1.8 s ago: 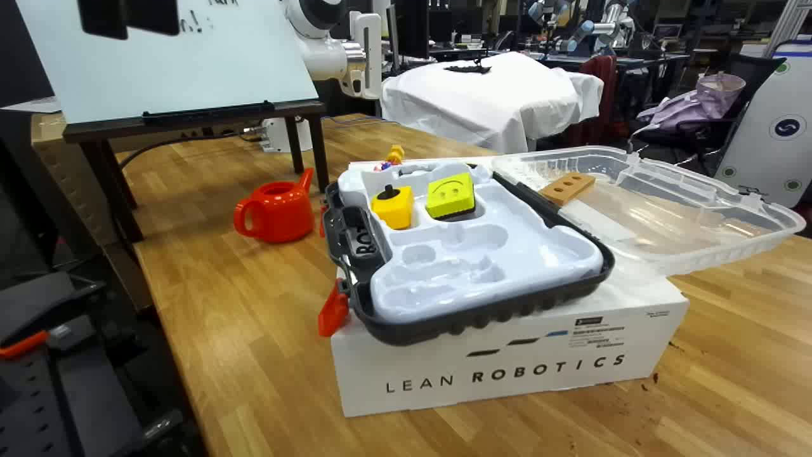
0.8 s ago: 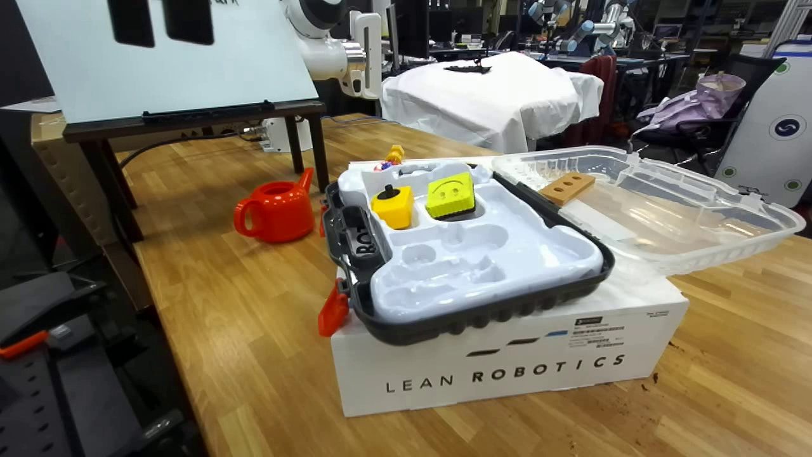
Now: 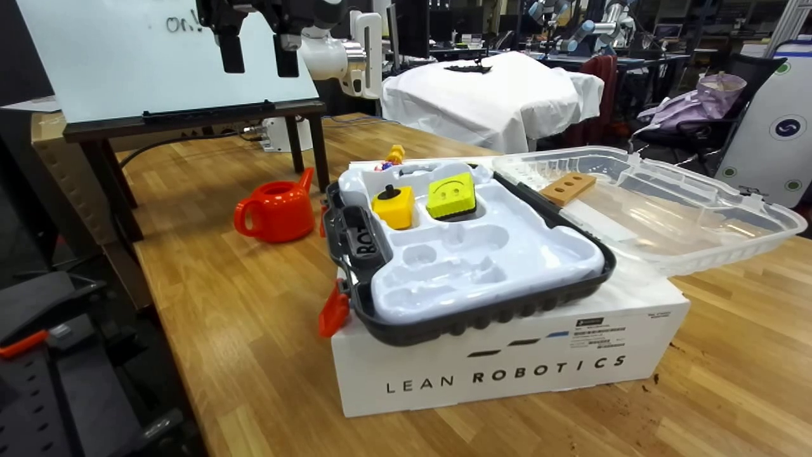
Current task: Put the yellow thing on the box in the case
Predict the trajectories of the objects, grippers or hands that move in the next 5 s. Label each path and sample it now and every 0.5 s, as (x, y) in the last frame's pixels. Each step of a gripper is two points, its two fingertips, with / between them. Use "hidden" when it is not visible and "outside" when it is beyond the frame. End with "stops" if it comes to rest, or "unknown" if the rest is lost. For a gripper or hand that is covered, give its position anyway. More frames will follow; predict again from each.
gripper: (288, 75)/(238, 72) (290, 76)/(239, 72) (306, 61)/(255, 59) (339, 57)/(287, 60) (345, 60)/(293, 63) (353, 74)/(301, 77) (378, 99)/(324, 102) (391, 107)/(340, 110) (391, 106)/(340, 109) (411, 127)/(361, 129) (419, 141)/(372, 143)

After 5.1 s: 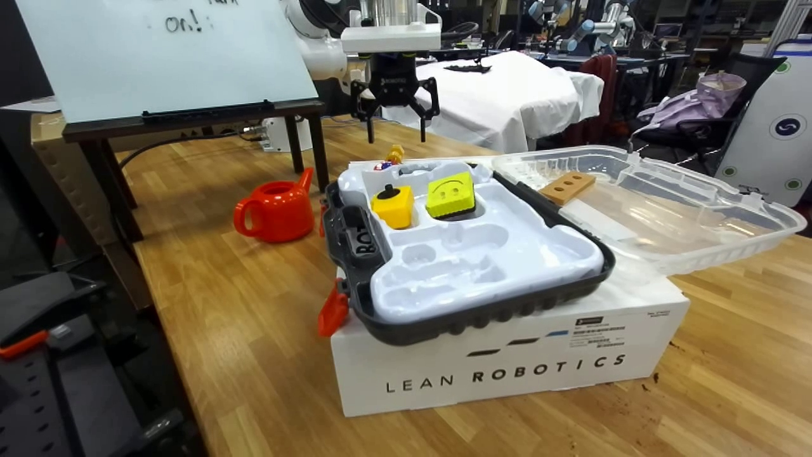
yellow toy bolt: (395, 157) (395, 157) (395, 157) (395, 157) (399, 149) (418, 105) (436, 85) (436, 93) (431, 93) (465, 101) (506, 110)
gripper: (421, 142)/(374, 144) (417, 149)/(371, 150) (419, 157)/(373, 156) (411, 163)/(381, 162) (403, 157)/(394, 157) (425, 99)/(415, 101) (449, 90)/(437, 92) (444, 100)/(432, 101) (442, 100)/(430, 101) (477, 107)/(463, 108) (515, 117)/(499, 118)

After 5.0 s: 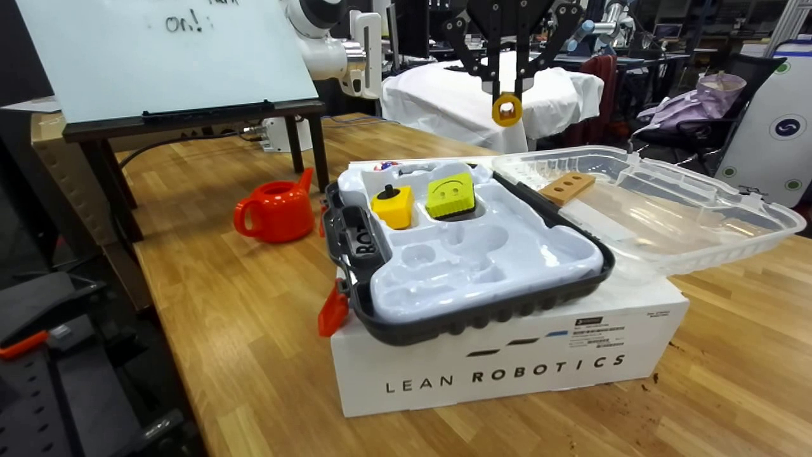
yellow toy bolt: (506, 110) (511, 115) (529, 143) (554, 181) (534, 197) (529, 196) (525, 193) (513, 193) (502, 197) (502, 206) (502, 207)
gripper: (515, 117)/(499, 118) (516, 118)/(500, 119) (539, 153)/(522, 154) (555, 192)/(540, 193) (534, 203)/(521, 204) (529, 204)/(516, 204) (526, 198)/(513, 198) (513, 203)/(501, 203) (502, 204)/(488, 203) (521, 201)/(470, 199) (543, 156)/(469, 154)

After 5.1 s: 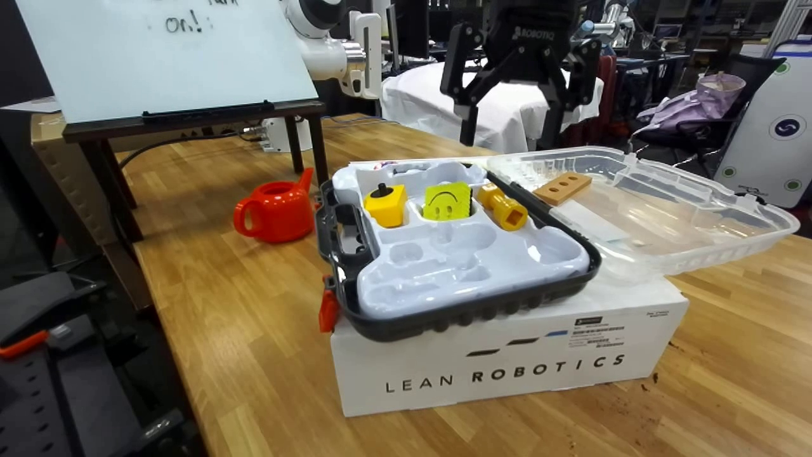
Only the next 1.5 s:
gripper: (545, 146)/(470, 144) (540, 76)/(460, 82) (450, 42)/(372, 52) (384, 52)/(312, 61)

